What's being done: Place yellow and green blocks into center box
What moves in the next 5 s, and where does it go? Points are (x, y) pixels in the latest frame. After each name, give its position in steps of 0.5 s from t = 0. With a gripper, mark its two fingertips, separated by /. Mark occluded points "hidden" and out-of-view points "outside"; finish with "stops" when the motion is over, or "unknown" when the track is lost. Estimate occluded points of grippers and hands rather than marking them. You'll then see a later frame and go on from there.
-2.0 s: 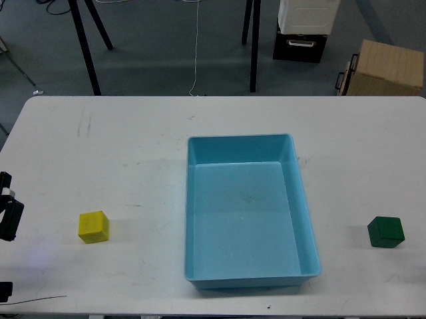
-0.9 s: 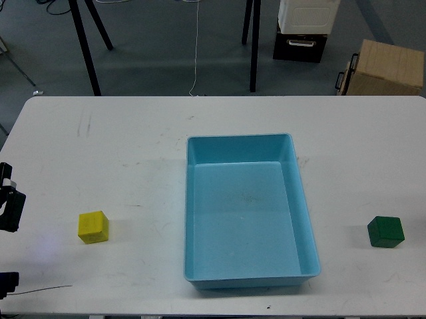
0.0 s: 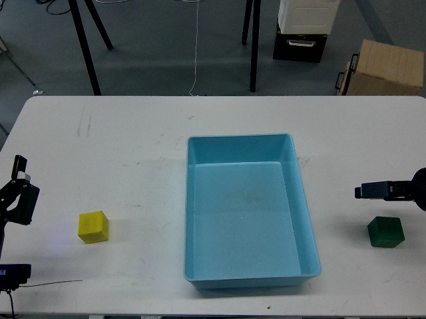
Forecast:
green block: (386, 232) (386, 230) (387, 227) (388, 226) (367, 192) (327, 128) (266, 169) (240, 202) (231, 208) stops
robot's left gripper: outside/(24, 160) outside/(24, 161) outside/(26, 163) outside/(27, 164) outside/(30, 166) outside/(32, 166) outside/(35, 167) outside/(35, 168) outside/(36, 169) outside/(35, 167) outside/(37, 162)
robot's right gripper: (354, 212)/(388, 212) (364, 221)/(400, 221) (384, 214)/(422, 215) (367, 223)/(402, 223) (374, 217)/(374, 217) (331, 117)/(331, 117) (248, 179)/(248, 179) (222, 207)/(244, 195) (218, 199)/(243, 188) (265, 63)/(293, 75) outside

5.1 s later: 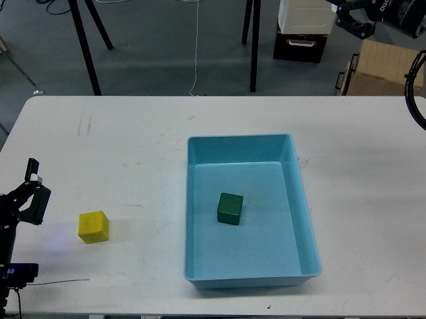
robot's left gripper: outside/(37, 162) outside/(37, 159) outside/(35, 163) outside/(34, 164) outside/(30, 149) outside/(10, 129) outside outside outside/(88, 56) (170, 62)/(164, 114) (204, 136)/(170, 159)
robot's right gripper: outside outside/(425, 12) outside outside outside outside outside outside outside outside outside

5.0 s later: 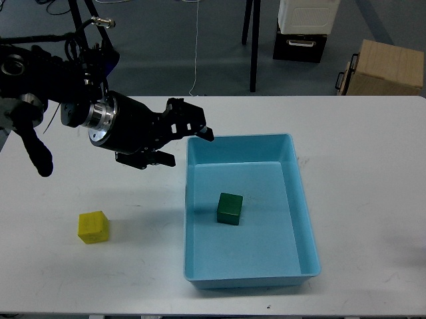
yellow block: (94, 227) (94, 227) (94, 227) (94, 227) (94, 227) (93, 218) (129, 180) (211, 152) (248, 180) (237, 194) (236, 196)
robot's left gripper: (201, 139)/(166, 162) (99, 188)/(59, 194) (86, 219)/(47, 227) (102, 213)/(64, 219) (108, 217)/(71, 222) (89, 227)/(85, 228) (118, 138)/(118, 138) (223, 149)/(223, 149) (238, 183)/(238, 183) (248, 202)/(216, 184) (254, 191)/(219, 175)

